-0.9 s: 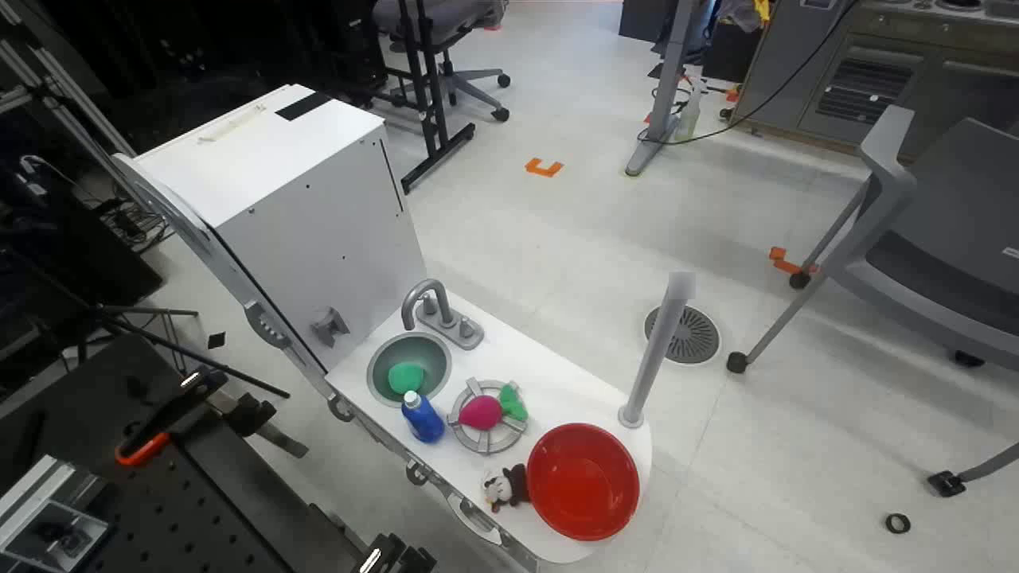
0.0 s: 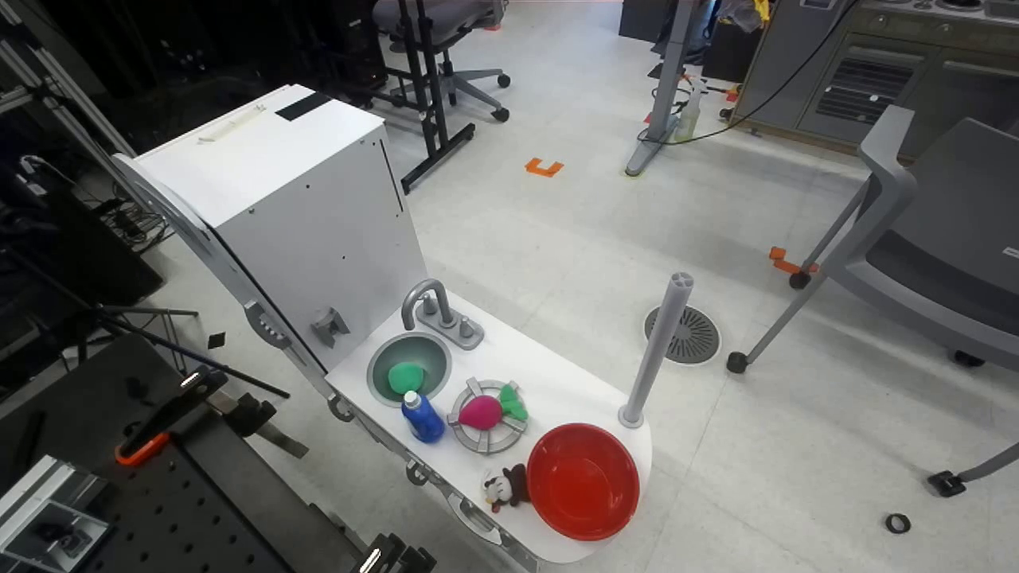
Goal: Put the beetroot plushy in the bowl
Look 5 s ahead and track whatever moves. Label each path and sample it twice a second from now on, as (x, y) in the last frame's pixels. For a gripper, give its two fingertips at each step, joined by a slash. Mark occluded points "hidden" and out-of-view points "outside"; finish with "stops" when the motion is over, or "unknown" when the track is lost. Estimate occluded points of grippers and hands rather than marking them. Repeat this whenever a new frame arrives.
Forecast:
gripper: outside (281, 284)/(235, 226) (431, 354)/(396, 291) (446, 404)/(433, 348) (453, 441)/(447, 393) (459, 438)/(454, 391) (471, 424)/(468, 379) (494, 412)/(484, 372) (501, 421)/(486, 387) (499, 417)/(492, 403) (512, 384)/(509, 380)

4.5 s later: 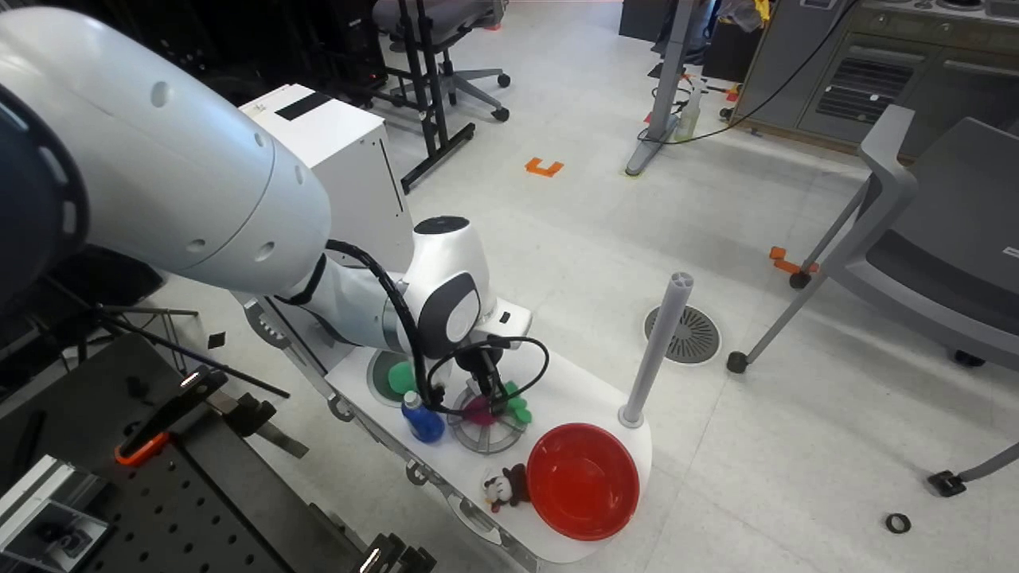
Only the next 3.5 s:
beetroot plushy: (494, 409) (509, 403) (524, 397) (561, 427) (572, 462) (579, 462) (577, 471) (575, 477)
gripper: (499, 415)/(493, 403) (512, 383)/(509, 379) (517, 389)/(513, 384) (564, 426)/(561, 420) (573, 464)/(571, 458) (582, 463)/(579, 458) (590, 472)/(576, 447) (579, 490)/(553, 446)

